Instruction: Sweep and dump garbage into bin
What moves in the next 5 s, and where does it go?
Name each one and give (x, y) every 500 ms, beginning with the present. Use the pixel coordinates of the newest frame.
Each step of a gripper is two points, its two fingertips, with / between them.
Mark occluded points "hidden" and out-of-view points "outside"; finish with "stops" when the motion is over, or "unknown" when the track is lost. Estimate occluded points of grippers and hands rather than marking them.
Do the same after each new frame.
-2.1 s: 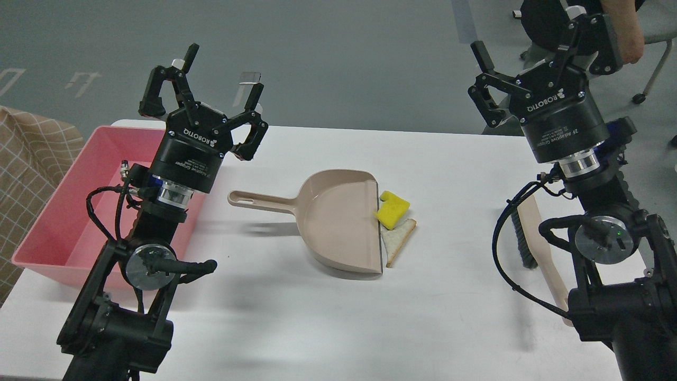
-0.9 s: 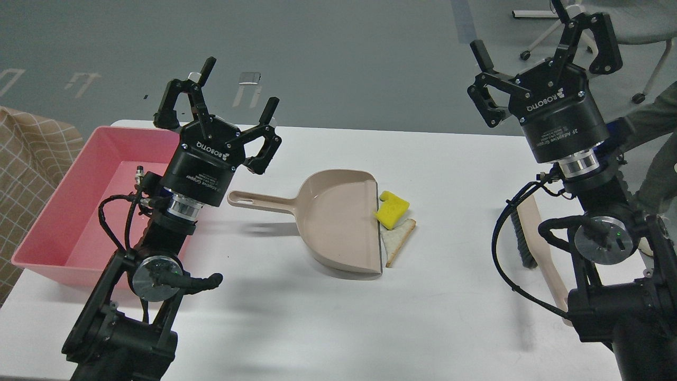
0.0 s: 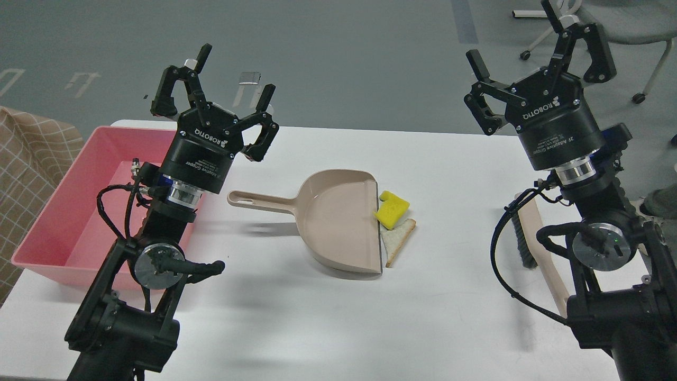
robot's left gripper: (211, 45)/(270, 81) (204, 45)/(256, 80) (227, 49)/(275, 85) (235, 99)/(259, 130) (243, 172)/(255, 198) (260, 192)/(265, 223) (260, 199)/(260, 228) (265, 182)/(259, 210) (263, 187)/(256, 215) (265, 175)/(257, 203) (281, 179)/(271, 203)
robot's right gripper: (548, 0)/(476, 48) (547, 6)/(476, 53) (548, 15)/(477, 60) (553, 36)/(483, 79) (552, 41)/(483, 83) (552, 43)/(484, 85) (556, 42)/(487, 83) (564, 39)/(493, 80) (566, 36)/(494, 77) (571, 35)/(499, 76) (574, 35)/(501, 76)

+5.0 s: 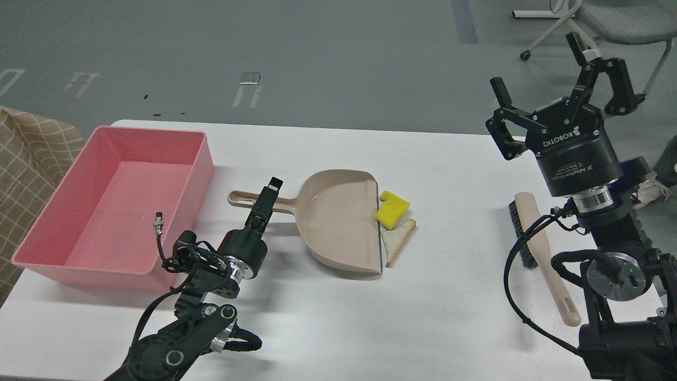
robot's left gripper: (282, 179)/(272, 203) (288, 177)/(275, 199) (288, 186)/(281, 197) (289, 184)/(282, 193) (282, 184)/(275, 194) stops
robot's right gripper: (574, 35)/(501, 76) (579, 35)/(505, 75) (578, 36)/(505, 77) (581, 39)/(508, 79) (562, 61)/(513, 103) outside/(642, 45) (648, 63)/(624, 90) (640, 79)/(622, 106) (599, 169)/(627, 180) (546, 245)/(586, 232) (545, 244)/(586, 231)

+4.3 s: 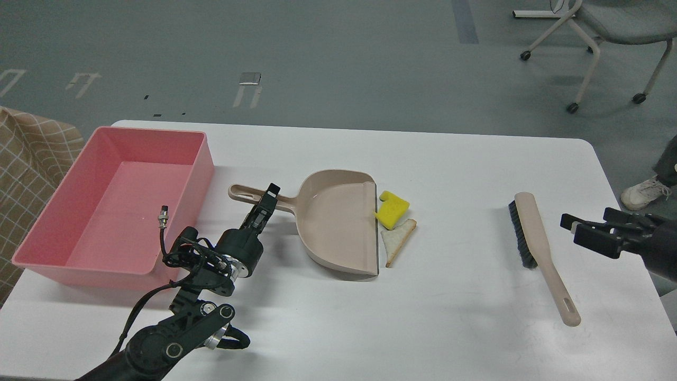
beige hand brush: (540, 249) (540, 249) (540, 249) (540, 249) (540, 249) (540, 249) (538, 250) (528, 251) (523, 252) (511, 245) (486, 242)
robot's right gripper: (557, 225)/(597, 218) (546, 247)/(586, 233) (537, 258)/(578, 249) (527, 270)/(566, 263) (527, 271)/(561, 266) (522, 280)/(555, 274) (525, 281)/(548, 277) (530, 280)/(542, 278) (531, 280)/(537, 279) (516, 270)/(521, 269) (487, 251)/(493, 251)

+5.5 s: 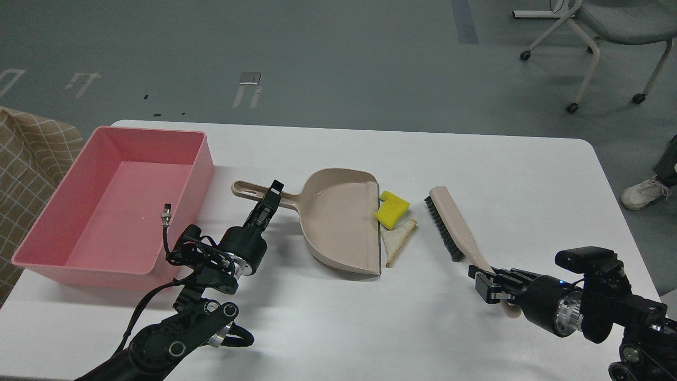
beige dustpan: (331, 217) (331, 216) (330, 216) (331, 216) (331, 214) (334, 186) (314, 152) (283, 131) (250, 113) (204, 116) (155, 125)
beige hand brush: (464, 243) (420, 230) (376, 217) (420, 180) (477, 177) (491, 188) stops
yellow sponge piece: (392, 210) (360, 212) (328, 214) (324, 216) (325, 213) (328, 189) (308, 156) (277, 135) (245, 119) (199, 123) (153, 131)
triangular bread slice: (398, 240) (376, 237) (355, 234) (354, 235) (356, 233) (362, 204) (345, 168) (315, 148) (283, 133) (239, 137) (193, 146)
robot's left gripper: (282, 183)/(278, 188) (281, 182)/(277, 187) (281, 181)/(277, 186) (280, 184)/(279, 184) (278, 180)/(278, 181) (278, 162)/(278, 162) (246, 133)/(246, 134) (221, 107)/(222, 108) (176, 90)/(177, 91) (129, 96)/(129, 98) (77, 102)/(77, 103)
robot's right gripper: (468, 271)/(474, 271) (423, 270)/(429, 270) (373, 248)/(379, 248) (404, 210)/(410, 210) (485, 210)/(492, 210) (488, 220)/(494, 220) stops

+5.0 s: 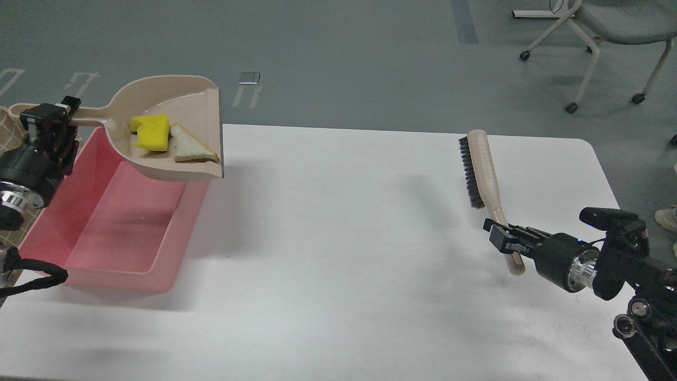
beige dustpan: (153, 125) (102, 133) (57, 140) (33, 142) (36, 130) (69, 115) (163, 125) (260, 147) (317, 182) (353, 199) (375, 225)
beige hand brush: (489, 193) (487, 193) (487, 193) (489, 191) (491, 190) (493, 188) (508, 188) (532, 189) (538, 212) (540, 220) (539, 225)
yellow sponge piece: (151, 131) (99, 139) (71, 152) (88, 166) (152, 168) (158, 161) stops
triangular bread slice: (191, 146) (141, 155) (110, 175) (116, 204) (118, 220) stops
robot's left gripper: (75, 102)/(76, 103) (6, 101)/(6, 103) outside outside outside outside (89, 65)/(90, 66) (206, 110)/(207, 111) (270, 145)/(270, 148) (298, 153)/(298, 155) (328, 180)/(326, 183)
robot's right gripper: (485, 223)/(492, 224) (483, 224)/(490, 224) (483, 223)/(491, 223) (484, 220)/(492, 221) (488, 220)/(494, 220) (489, 218)/(495, 219) (502, 216)/(507, 217) (530, 222)/(535, 223) (538, 250)/(543, 251) stops

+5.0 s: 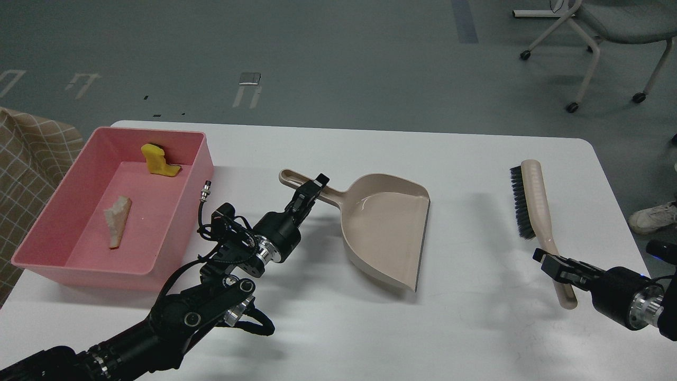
beige dustpan: (376, 225) (372, 226) (369, 227) (368, 228) (366, 228) (359, 227) stops
beige hand brush: (540, 224) (534, 234) (533, 244) stops
robot's left gripper: (327, 179)/(326, 182) (326, 173)/(317, 190) (324, 169)/(312, 191) (323, 166)/(311, 188) (311, 163)/(298, 184) (294, 163)/(281, 184) (288, 167)/(275, 188) (269, 179)/(258, 199) (250, 189)/(240, 208) (246, 178)/(237, 197) (226, 122)/(221, 143)
robot's right gripper: (536, 253)/(541, 255) (531, 263)/(537, 265) (520, 270)/(545, 277) (518, 265)/(548, 276) (517, 261)/(547, 273) (517, 261)/(547, 273) (517, 260)/(546, 272) (517, 259)/(547, 271) (521, 249)/(551, 259) (579, 190)/(612, 200) (592, 133)/(623, 146)

